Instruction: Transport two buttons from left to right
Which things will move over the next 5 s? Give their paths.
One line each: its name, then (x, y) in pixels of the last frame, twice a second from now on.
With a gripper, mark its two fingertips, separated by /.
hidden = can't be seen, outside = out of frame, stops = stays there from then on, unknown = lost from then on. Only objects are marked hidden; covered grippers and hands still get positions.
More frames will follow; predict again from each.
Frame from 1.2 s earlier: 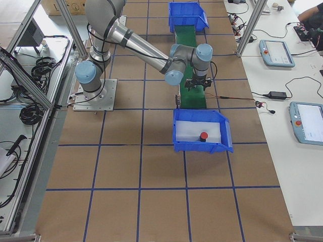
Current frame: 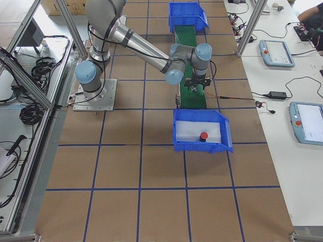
yellow push button: (195, 87) (195, 88) (196, 89) (199, 92) (204, 103) (210, 114) (209, 119) (206, 122) (203, 126) stops
robot gripper: (188, 90)/(203, 90) (189, 90)/(203, 90) (192, 91)/(201, 91) (196, 94)/(202, 95) (201, 105)/(208, 106) (207, 116)/(213, 117) (205, 121)/(214, 121) (201, 124)/(212, 124) (196, 127)/(211, 127) (195, 103)/(210, 106) (194, 69)/(209, 77)

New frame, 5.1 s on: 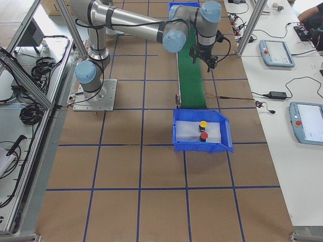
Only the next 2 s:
robot gripper: (194, 64)/(208, 72) (193, 57)/(208, 58) (192, 51)/(208, 45) (191, 47)/(207, 34) (191, 47)/(207, 35)

